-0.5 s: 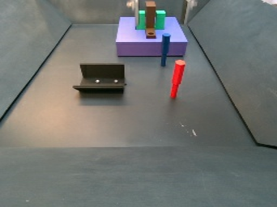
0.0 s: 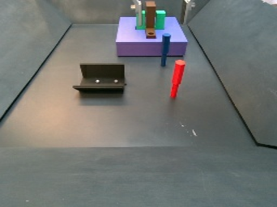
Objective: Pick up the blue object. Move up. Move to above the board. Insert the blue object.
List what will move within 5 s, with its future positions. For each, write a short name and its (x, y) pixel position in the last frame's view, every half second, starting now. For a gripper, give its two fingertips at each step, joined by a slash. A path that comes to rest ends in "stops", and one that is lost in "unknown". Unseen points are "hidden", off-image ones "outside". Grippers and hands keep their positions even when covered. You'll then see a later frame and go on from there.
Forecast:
blue cylindrical peg: (165, 49) (165, 49) (165, 49) (165, 49) (166, 49) (166, 48) (168, 48) (168, 44) (168, 32) (169, 13) hidden
gripper: (140, 24)/(180, 23) (141, 21)/(175, 21) (145, 31)/(175, 31) (149, 37)/(177, 37) (152, 43)/(180, 43) (159, 41)/(172, 41) (160, 42)/(172, 42) (160, 40)/(173, 40) (160, 25)/(173, 25) outside outside

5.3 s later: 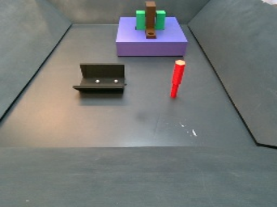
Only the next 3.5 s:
blue cylindrical peg: hidden hidden hidden hidden (150, 3) (149, 5) (149, 8) (148, 12)
gripper: outside outside outside outside outside outside outside (142, 7)/(152, 7)

